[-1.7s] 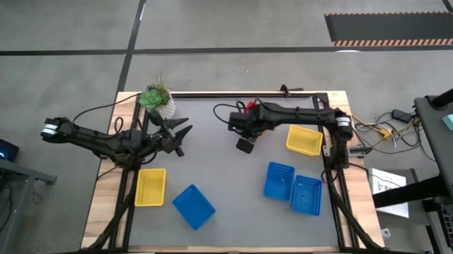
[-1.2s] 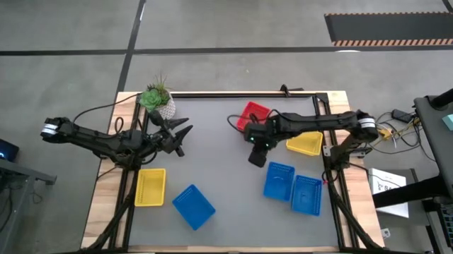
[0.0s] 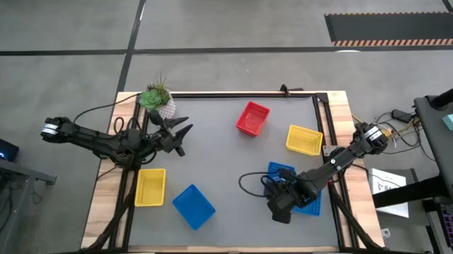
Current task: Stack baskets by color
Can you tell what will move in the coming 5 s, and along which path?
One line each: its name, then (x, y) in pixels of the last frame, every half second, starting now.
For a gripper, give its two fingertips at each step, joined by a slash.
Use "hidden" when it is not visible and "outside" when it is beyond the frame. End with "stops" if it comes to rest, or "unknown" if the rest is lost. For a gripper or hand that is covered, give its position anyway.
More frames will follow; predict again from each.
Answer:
blue plastic basket: (279, 181) (279, 181) (279, 181) (277, 181) (280, 178) (291, 180) (305, 188) (310, 191) (309, 192) (306, 195) (306, 195)
robot's right gripper: (274, 202)/(276, 195) (272, 205)/(273, 198) (271, 200)/(272, 195) (271, 197)/(271, 196) (269, 195)/(269, 195) (292, 205)/(292, 205) (306, 212)/(306, 212) (304, 210)/(304, 210) (304, 210)/(304, 209) (303, 212)/(305, 207) (301, 213)/(302, 210)

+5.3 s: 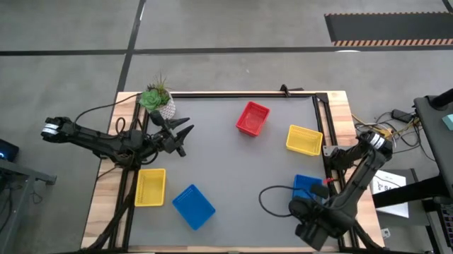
robot's left gripper: (189, 119)/(193, 124) (189, 119)/(193, 124) (191, 121)/(194, 127) (201, 136)/(203, 143) (208, 141)/(210, 147) (211, 141)/(213, 147) stops
robot's right gripper: (303, 210)/(303, 210) (301, 211)/(301, 211) (271, 192)/(271, 192) (248, 170)/(248, 170) (262, 150)/(262, 150) (261, 147)/(261, 147) (271, 140)/(271, 140) (290, 153)/(293, 148) (293, 153)/(295, 146) (293, 149)/(294, 144) (290, 150)/(292, 146)

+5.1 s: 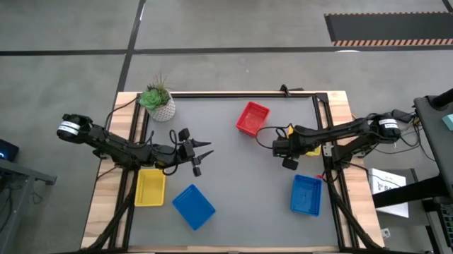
yellow plastic basket: (304, 140) (304, 143) (268, 162) (249, 168) (244, 168) (243, 168) stops
robot's left gripper: (211, 144)/(213, 150) (211, 144)/(213, 150) (217, 153)/(218, 160) (231, 168)/(229, 176) (230, 174)/(229, 181) (230, 176)/(228, 182) (231, 170)/(229, 181) (235, 172)/(233, 184) (237, 177)/(236, 183) (236, 179)/(236, 179) (237, 179)/(237, 179)
robot's right gripper: (291, 149)/(291, 147) (290, 150)/(290, 150) (270, 171)/(270, 171) (255, 178)/(255, 178) (249, 180)/(249, 180) (248, 180)/(248, 180) (248, 180)/(248, 180) (248, 180)/(248, 180) (248, 180)/(248, 180) (246, 181)/(246, 181) (248, 180)/(245, 176)

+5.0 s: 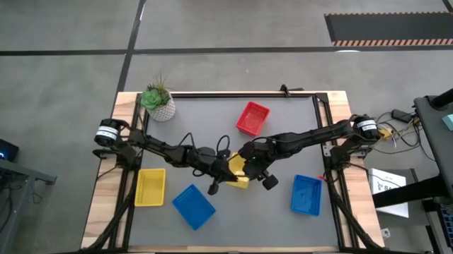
yellow plastic basket: (240, 170) (240, 168) (225, 165) (197, 175) (165, 183) (159, 183) (153, 183) stops
robot's left gripper: (237, 179)/(237, 179) (237, 180)/(237, 180) (223, 178)/(223, 178) (192, 196)/(192, 196) (163, 202)/(163, 202) (154, 204)/(154, 204) (151, 199)/(151, 201) (153, 197)/(153, 203) (171, 190)/(173, 196) (193, 197)/(193, 200) (197, 205)/(197, 205)
robot's right gripper: (248, 180)/(245, 176) (255, 175)/(252, 169) (265, 164)/(263, 158) (267, 163)/(265, 158) (266, 164)/(264, 159) (263, 166)/(261, 161) (262, 166)/(260, 161) (262, 166)/(260, 162) (262, 166)/(260, 161) (261, 163)/(259, 158) (261, 174)/(259, 169)

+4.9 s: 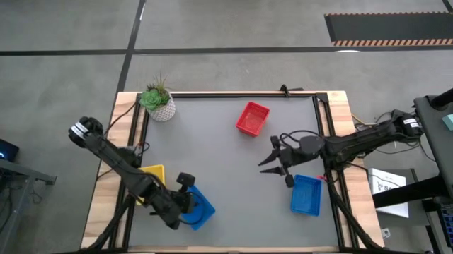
blue plastic basket: (194, 207) (194, 207) (194, 207) (194, 207) (200, 196) (202, 192) stops
robot's left gripper: (197, 205)/(197, 205) (195, 197)/(195, 197) (208, 160)/(208, 160) (195, 200)/(195, 200) (203, 178)/(203, 178) (212, 171)/(212, 171) (210, 170)/(210, 170) (203, 165)/(203, 165) stops
robot's right gripper: (260, 170)/(258, 165) (262, 177)/(260, 172) (260, 170)/(259, 167) (256, 174)/(255, 172) (254, 175)/(254, 173) (245, 177)/(245, 172) (226, 188)/(224, 180) (210, 206)/(207, 197) (207, 210)/(204, 202) (207, 206)/(207, 203) (208, 204)/(208, 204)

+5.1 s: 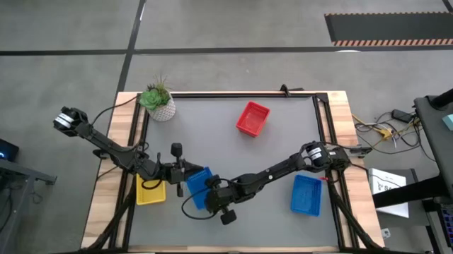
blue plastic basket: (202, 188) (222, 182) (255, 178) (291, 185) (309, 192) stops
robot's left gripper: (203, 169)/(203, 169) (202, 170)/(202, 170) (202, 170)/(202, 170) (202, 169)/(202, 169) (202, 168)/(202, 168) (202, 168)/(202, 168) (202, 165)/(202, 165) (191, 171)/(191, 171) (184, 157)/(184, 157) (180, 152)/(180, 152) (179, 149)/(179, 149)
robot's right gripper: (209, 203)/(209, 203) (225, 200)/(225, 200) (255, 190)/(255, 190) (293, 202)/(293, 202) (307, 209)/(307, 209) (304, 207)/(304, 207) (299, 213)/(300, 207) (282, 177)/(282, 176) (269, 187)/(269, 187) (269, 168)/(269, 168) (275, 162)/(275, 162)

